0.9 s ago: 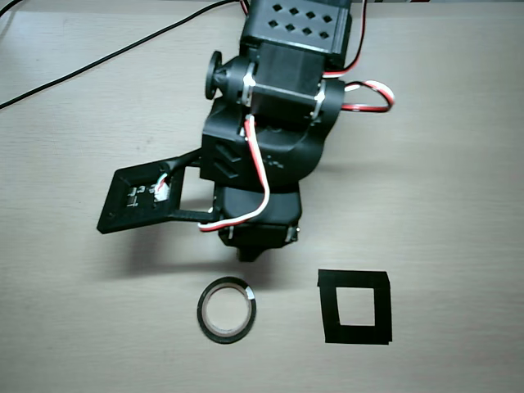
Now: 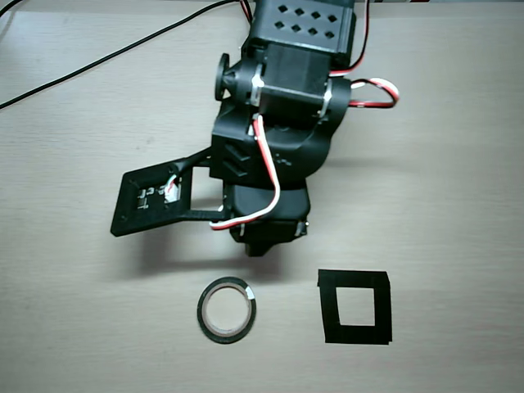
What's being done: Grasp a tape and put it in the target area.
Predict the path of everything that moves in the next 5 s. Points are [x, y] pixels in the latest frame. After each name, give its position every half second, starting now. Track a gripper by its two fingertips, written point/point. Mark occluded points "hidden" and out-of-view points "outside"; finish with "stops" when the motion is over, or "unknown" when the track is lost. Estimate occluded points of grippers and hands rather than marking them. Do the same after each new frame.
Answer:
black tape roll: [227, 309] [227, 309] [227, 309] [227, 309] [227, 309] [226, 308] [253, 311] [300, 316] hidden hidden hidden
black robot gripper: [255, 255]/[255, 249] [258, 265]/[252, 251] [260, 275]/[250, 254] [263, 286]/[248, 256] [241, 300]/[227, 269] [228, 297]/[221, 276] [254, 293]/[248, 281] [300, 298]/[292, 286] [339, 296]/[331, 285] [361, 294]/[352, 283] [361, 304]/[350, 288]

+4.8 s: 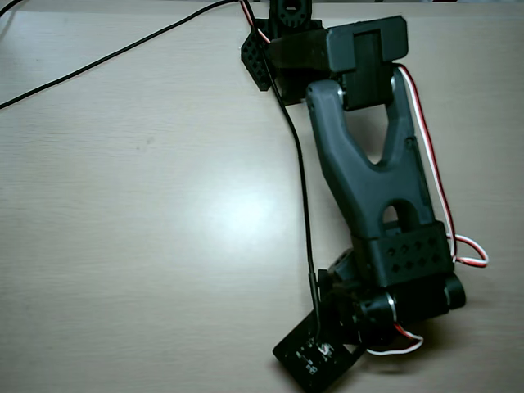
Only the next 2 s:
black robot gripper: [359, 294]/[349, 282] [364, 319]/[351, 298] [368, 344]/[354, 314] [270, 332]/[264, 311] [218, 296]/[217, 287]

